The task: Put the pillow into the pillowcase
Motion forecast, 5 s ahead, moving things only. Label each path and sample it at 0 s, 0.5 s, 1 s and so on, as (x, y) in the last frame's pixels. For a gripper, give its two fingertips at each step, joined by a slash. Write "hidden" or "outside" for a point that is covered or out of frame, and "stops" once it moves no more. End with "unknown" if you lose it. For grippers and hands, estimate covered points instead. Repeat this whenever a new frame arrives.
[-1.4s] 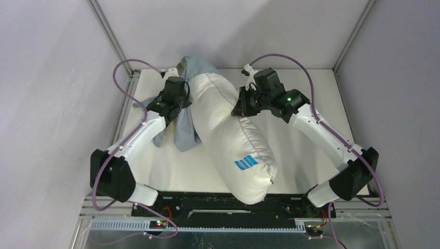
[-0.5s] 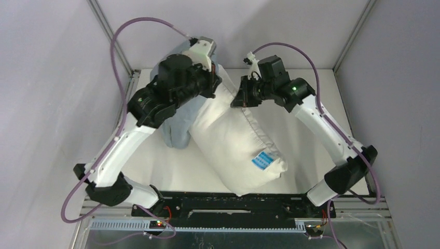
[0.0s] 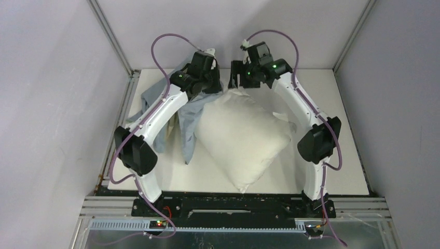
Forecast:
white pillow: (242, 136) (258, 132) (274, 128) (284, 125) (284, 125) (285, 126) (285, 126) (285, 125) (285, 124) (285, 124) (277, 118)
blue, green and beige pillowcase: (176, 110) (190, 112) (203, 114) (212, 116) (212, 114) (213, 108) (209, 114) (210, 116) (214, 117) (214, 117) (208, 116)
robot's left gripper: (222, 89)/(222, 89) (223, 84)/(233, 81) (183, 91)/(198, 87) (196, 110)/(210, 109) (202, 114)/(208, 114) (149, 66)/(149, 66) (161, 65)/(176, 60) (206, 102)/(221, 102) (225, 118)/(241, 122) (213, 127)/(231, 131) (215, 115)/(215, 115)
robot's right gripper: (229, 87)/(243, 87) (226, 113)/(245, 109) (263, 120)/(263, 120) (245, 113)/(265, 111) (250, 116)/(252, 115) (263, 122)/(263, 122) (256, 124)/(265, 123) (274, 110)/(274, 110) (267, 117)/(282, 119) (272, 137)/(294, 137) (259, 120)/(259, 120)

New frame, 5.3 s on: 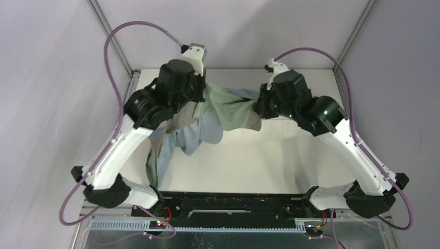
white pillow: (268, 113) (266, 113) (265, 112) (259, 119) (251, 127) (251, 126) (255, 126) (256, 126) (257, 124) (260, 123) (262, 125)
blue, green and beige pillowcase: (197, 120) (199, 117) (201, 116) (205, 102) (212, 85) (207, 81) (205, 80) (203, 80) (204, 81) (211, 86) (205, 88)
robot's left gripper: (204, 84)/(204, 84) (210, 86)/(210, 86) (208, 82)/(208, 82) (217, 78)/(217, 78) (214, 69)/(228, 72) (190, 91)/(206, 92) (191, 88)/(205, 88) (198, 88)/(204, 88) (201, 83)/(201, 83) (208, 71)/(208, 71) (188, 113)/(195, 112)
robot's right gripper: (254, 108)/(254, 108) (263, 102)/(285, 103) (272, 112)/(295, 112) (266, 104)/(266, 104) (267, 105)/(267, 105) (264, 102)/(278, 107) (231, 112)/(251, 105) (244, 110)/(244, 110) (251, 105)/(251, 105) (254, 91)/(254, 91) (253, 94)/(253, 94)

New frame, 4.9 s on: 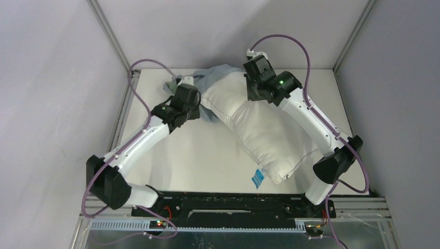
white pillow: (261, 125) (264, 124) (266, 123) (267, 121) (267, 116) (268, 131) (266, 137) (263, 142) (259, 143) stops
blue, green and beige pillowcase: (205, 88) (208, 88) (211, 88) (208, 95) (202, 107) (192, 143) (191, 139) (190, 135) (184, 138) (181, 139) (184, 135)
robot's left gripper: (190, 111)/(197, 111) (189, 109)/(199, 105) (189, 102)/(197, 98) (211, 65)/(211, 65) (227, 92)/(227, 92) (235, 122)/(235, 122) (212, 125)/(225, 126) (203, 117)/(217, 118) (191, 109)/(206, 110) (199, 115)/(207, 115) (204, 89)/(204, 89)
robot's right gripper: (253, 94)/(253, 94) (252, 93)/(252, 93) (257, 88)/(257, 88) (266, 79)/(266, 79) (257, 86)/(257, 86) (257, 110)/(257, 110) (238, 119)/(257, 114) (236, 118)/(244, 115) (228, 128)/(237, 125) (221, 114)/(238, 106) (231, 117)/(231, 117)

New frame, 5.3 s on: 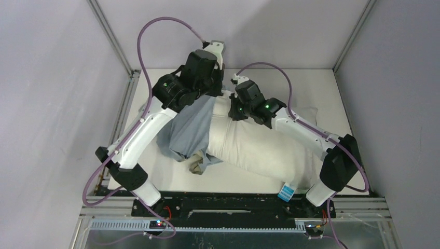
white pillow: (261, 141) (264, 139) (265, 137) (266, 136) (266, 136) (266, 136) (264, 137) (252, 146) (240, 155) (241, 153) (243, 151)
blue, green and beige pillowcase: (188, 129) (197, 120) (198, 117) (198, 115) (198, 111) (198, 110) (195, 109) (190, 108) (185, 107) (188, 106) (193, 105)
robot's left gripper: (222, 85)/(222, 85) (235, 94)/(235, 94) (238, 92)/(238, 92) (205, 106)/(220, 106) (196, 146)/(211, 148) (201, 161)/(214, 161) (217, 142)/(217, 142) (225, 88)/(225, 88) (250, 115)/(261, 118) (206, 107)/(225, 111) (217, 123)/(217, 123)
robot's right gripper: (231, 114)/(231, 114) (242, 103)/(242, 103) (236, 102)/(243, 103) (235, 127)/(255, 121) (240, 143)/(260, 134) (245, 153)/(266, 143) (260, 149)/(260, 148) (233, 122)/(233, 122) (247, 120)/(253, 122) (250, 109)/(269, 109) (255, 157)/(275, 155)

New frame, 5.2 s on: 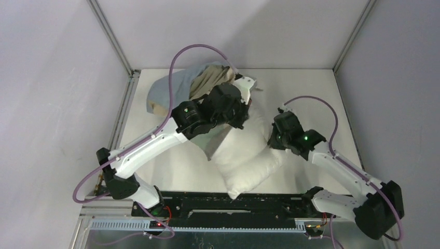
white pillow: (244, 149) (246, 144) (246, 143) (262, 114) (305, 91) (274, 119) (244, 132) (238, 131) (238, 131) (235, 135) (229, 140)
blue, green and beige pillowcase: (196, 105) (192, 113) (191, 114) (207, 110) (257, 119) (294, 142) (294, 153) (290, 155) (290, 155) (289, 147) (288, 135)
robot's left gripper: (249, 117)/(249, 117) (242, 117)/(242, 117) (242, 112)/(242, 112) (252, 101)/(252, 101) (305, 55)/(305, 55) (231, 96)/(231, 96) (184, 135)/(192, 128) (169, 113)/(185, 105) (250, 104)/(261, 106) (251, 121)/(252, 121) (242, 119)/(243, 119)
robot's right gripper: (269, 143)/(269, 143) (256, 121)/(274, 123) (264, 144)/(281, 149) (257, 136)/(257, 136) (310, 59)/(310, 59) (229, 85)/(229, 85) (220, 105)/(237, 98) (276, 119)/(292, 118) (285, 114)/(297, 115) (292, 111)/(292, 111) (244, 104)/(244, 104)

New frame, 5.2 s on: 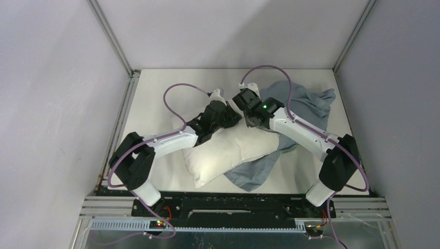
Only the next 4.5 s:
white pillow: (227, 143) (227, 144) (227, 144) (227, 146) (225, 144) (224, 140) (223, 139) (215, 138) stops
blue, green and beige pillowcase: (287, 129) (286, 130) (285, 132) (286, 127) (281, 123) (274, 120) (275, 117) (278, 123) (276, 121) (275, 119)
robot's left gripper: (240, 116)/(240, 116) (241, 119)/(241, 119) (240, 121)/(240, 121) (242, 122)/(242, 122) (234, 111)/(234, 111) (233, 111)/(233, 111) (232, 110)/(232, 110) (230, 108)/(230, 108) (218, 110)/(230, 106) (218, 131)/(231, 134)
robot's right gripper: (254, 121)/(254, 121) (238, 99)/(253, 95) (246, 101)/(257, 96) (237, 87)/(237, 87) (231, 110)/(245, 105) (262, 123)/(274, 121) (275, 108)/(275, 108) (244, 133)/(244, 133) (251, 122)/(251, 122) (250, 105)/(250, 105)

